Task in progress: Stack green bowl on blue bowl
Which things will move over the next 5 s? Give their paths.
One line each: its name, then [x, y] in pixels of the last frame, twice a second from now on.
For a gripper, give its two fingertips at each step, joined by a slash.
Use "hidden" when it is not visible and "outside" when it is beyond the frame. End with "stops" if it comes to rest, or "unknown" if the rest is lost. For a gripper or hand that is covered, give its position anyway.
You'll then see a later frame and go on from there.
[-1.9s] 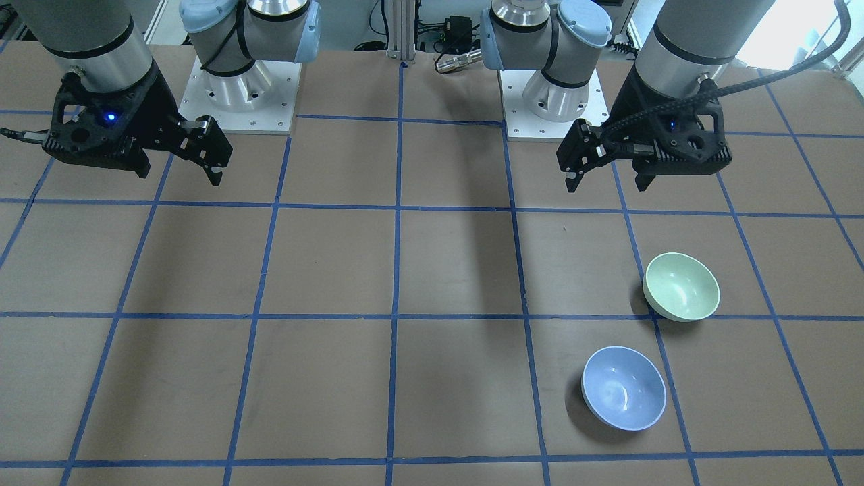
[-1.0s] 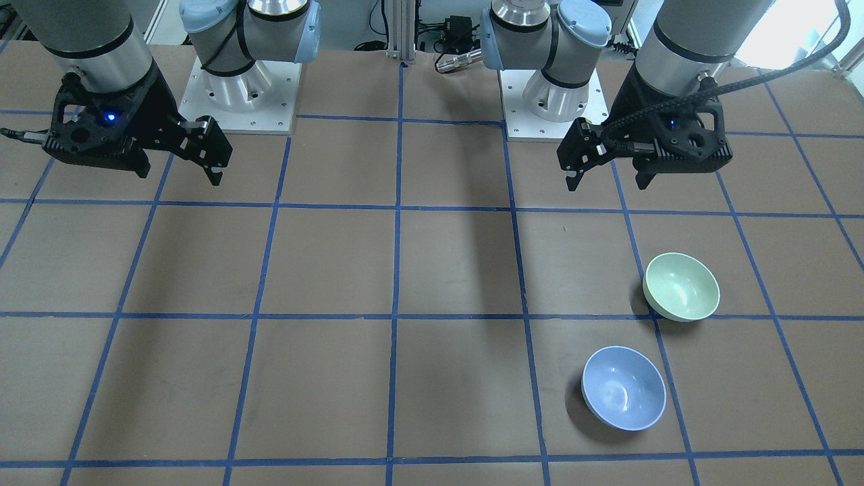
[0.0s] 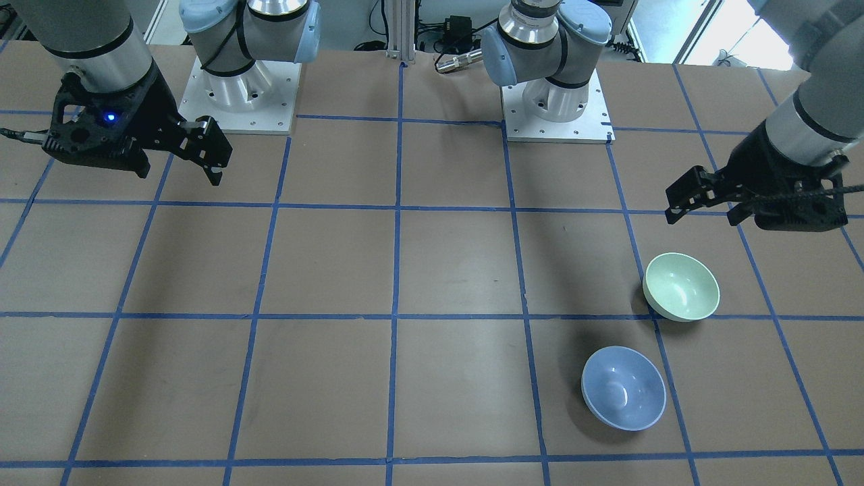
green bowl: [680, 286] [680, 286] [680, 286] [680, 286] [680, 286] [680, 286] [680, 286] [682, 285] [684, 284] [686, 283] [710, 276]
robot's left gripper: [725, 221]/[668, 220] [750, 252]/[700, 249] [745, 272]/[700, 269] [734, 284]/[693, 279] [722, 292]/[683, 286] [713, 291]/[677, 285] [705, 292]/[679, 288] [697, 294]/[682, 292] [693, 293]/[687, 292] [706, 290]/[701, 289] [726, 283]/[722, 282]

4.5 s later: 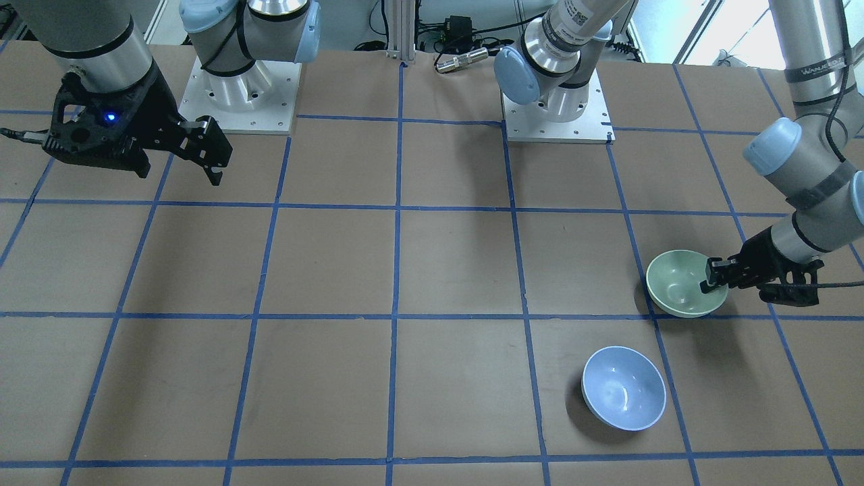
green bowl: [686, 283] [709, 276] [730, 292] [711, 321] [684, 351] [658, 381] [650, 385] [647, 384] [643, 384] [636, 385] [628, 386]
robot's left gripper: [705, 290]/[700, 290] [725, 282]/[721, 282] [746, 299]/[742, 298] [712, 332]/[707, 332] [678, 370]/[674, 370] [668, 383]/[664, 383] [667, 384]/[663, 385] [663, 383]/[660, 384] [659, 380]/[655, 381] [656, 377]/[651, 378] [674, 372]/[645, 377]

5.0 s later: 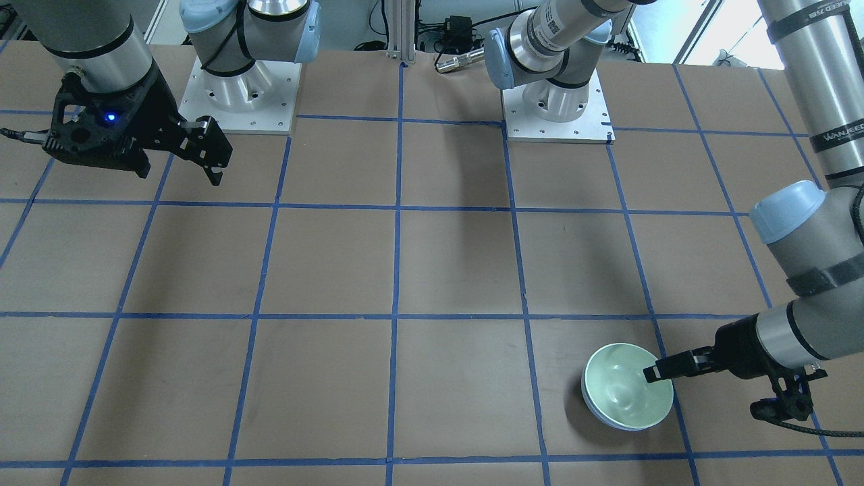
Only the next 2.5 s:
robot's left gripper: [676, 371]/[645, 376] [680, 342]/[633, 345] [673, 277]/[612, 276] [662, 228]/[593, 224] [664, 217]/[594, 214] [656, 206]/[587, 202]

